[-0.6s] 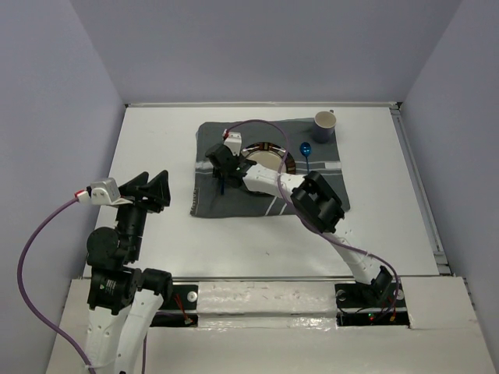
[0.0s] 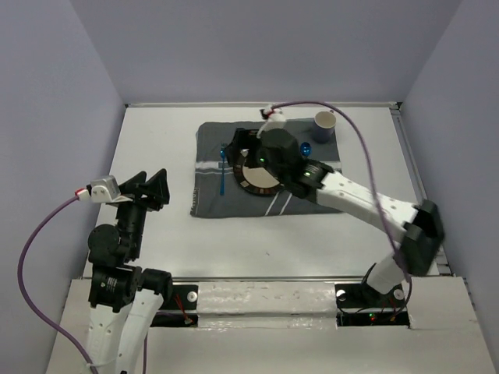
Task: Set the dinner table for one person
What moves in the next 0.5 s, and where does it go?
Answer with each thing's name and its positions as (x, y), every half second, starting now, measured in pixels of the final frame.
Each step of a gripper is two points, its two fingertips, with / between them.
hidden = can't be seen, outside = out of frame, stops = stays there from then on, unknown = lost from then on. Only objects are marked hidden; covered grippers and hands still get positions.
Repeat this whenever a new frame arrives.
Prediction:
robot's right gripper: (225, 149)/(250, 148) (315, 195)/(333, 184)

